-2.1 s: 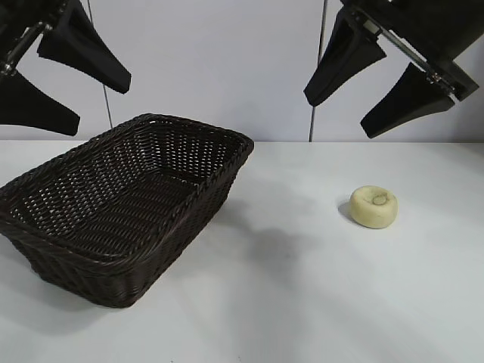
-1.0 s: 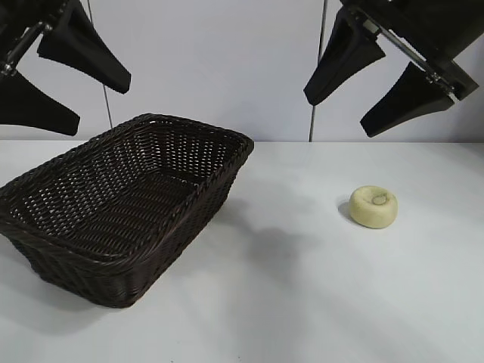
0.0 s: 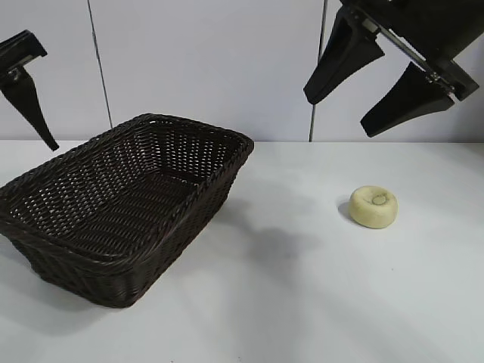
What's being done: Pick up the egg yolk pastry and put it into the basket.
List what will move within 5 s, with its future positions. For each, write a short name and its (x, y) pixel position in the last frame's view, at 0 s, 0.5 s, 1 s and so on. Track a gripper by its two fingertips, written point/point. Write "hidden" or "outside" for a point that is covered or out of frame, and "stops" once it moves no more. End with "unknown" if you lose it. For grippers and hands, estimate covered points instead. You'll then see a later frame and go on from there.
dark brown wicker basket: (123, 207) (123, 207) (123, 207) (123, 207) (135, 211) (155, 201) (165, 171) (172, 146) (179, 147) (184, 178) (189, 201)
left gripper: (56, 149)/(0, 188) (52, 184)/(0, 217) (58, 188)/(1, 230) (73, 222)/(12, 279) (68, 244)/(40, 281) (65, 226)/(57, 251) (64, 190)/(55, 209) (70, 158)/(55, 171) (84, 150)/(67, 159) (99, 175)/(82, 182) (109, 195)/(91, 202)

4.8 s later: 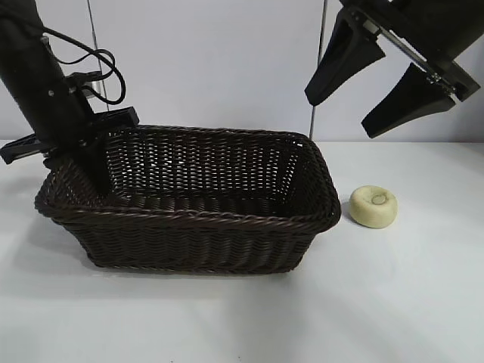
dark brown wicker basket: (188, 200) (190, 204) (189, 209) stops
left gripper: (107, 194)/(91, 201) (112, 188)/(86, 196) (120, 150)/(59, 163) (67, 133)/(4, 132) (8, 128)/(0, 125) outside outside outside outside outside outside
right gripper: (312, 104)/(368, 136) (312, 104)/(368, 136) (312, 104)/(368, 136) (312, 104)/(368, 136) (312, 104)/(368, 136) (312, 104)/(368, 136) (312, 104)/(368, 136) (312, 104)/(368, 136) (317, 107)/(375, 137) (342, 120)/(401, 138) (367, 132)/(428, 140)

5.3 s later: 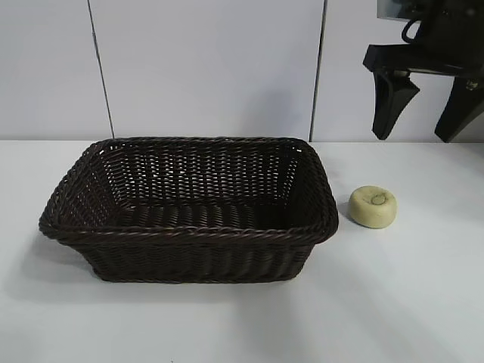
pale yellow egg yolk pastry: (373, 206) (373, 206) (373, 206) (380, 189) (396, 137) (356, 109) (269, 115) (200, 137) (196, 194) (193, 211) (192, 212)
right gripper: (380, 139)/(443, 141) (358, 172)/(414, 174) (350, 203)/(401, 206) (363, 197)/(397, 192) (385, 147)/(408, 135) (344, 119)/(369, 106) (258, 126)/(282, 112) (188, 147)/(214, 135) (178, 197)/(215, 189) (176, 196)/(233, 189) (221, 180)/(277, 176)

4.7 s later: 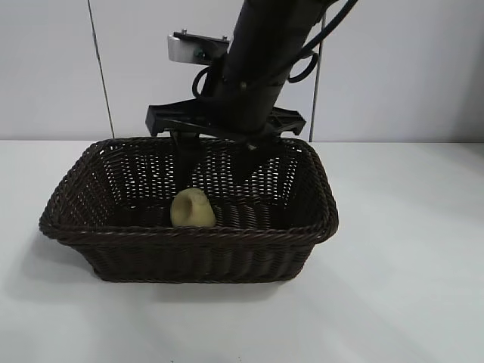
right gripper: (181, 191)/(238, 184) (253, 172)/(309, 171) (334, 163)/(392, 163) (412, 155)/(472, 155) outside outside outside outside outside outside outside

